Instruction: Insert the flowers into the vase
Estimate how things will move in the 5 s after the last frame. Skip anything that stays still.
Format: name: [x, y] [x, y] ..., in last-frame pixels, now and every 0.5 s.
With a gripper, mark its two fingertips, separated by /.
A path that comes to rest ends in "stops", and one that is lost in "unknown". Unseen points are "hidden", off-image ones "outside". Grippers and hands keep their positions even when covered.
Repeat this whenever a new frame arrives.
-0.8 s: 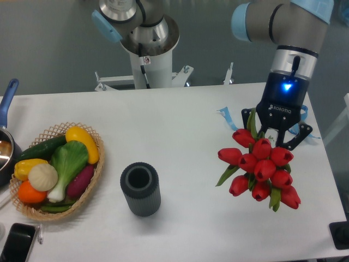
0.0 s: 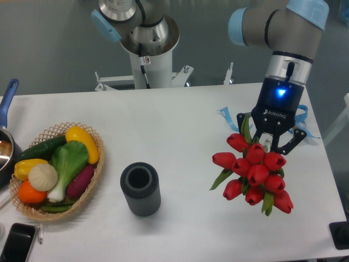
red tulip bouquet: [254, 170] [218, 174] [171, 138] [131, 114] [112, 116] [113, 131] [121, 145] [129, 155] [132, 160] [142, 172] [143, 172]
gripper: [263, 169]/[247, 163] [237, 179]/[220, 172] [185, 164]/[171, 152] [142, 137]/[131, 123] [114, 143]/[105, 129] [120, 154]/[111, 139] [126, 168]/[117, 153] [136, 171]/[127, 158] [136, 174]/[128, 162] [145, 184]/[134, 169] [166, 185]/[142, 158]

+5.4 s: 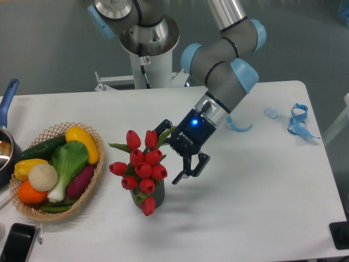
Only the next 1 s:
gripper: [173, 181]/[148, 157] [221, 180]/[193, 162] [311, 120]/[277, 116]

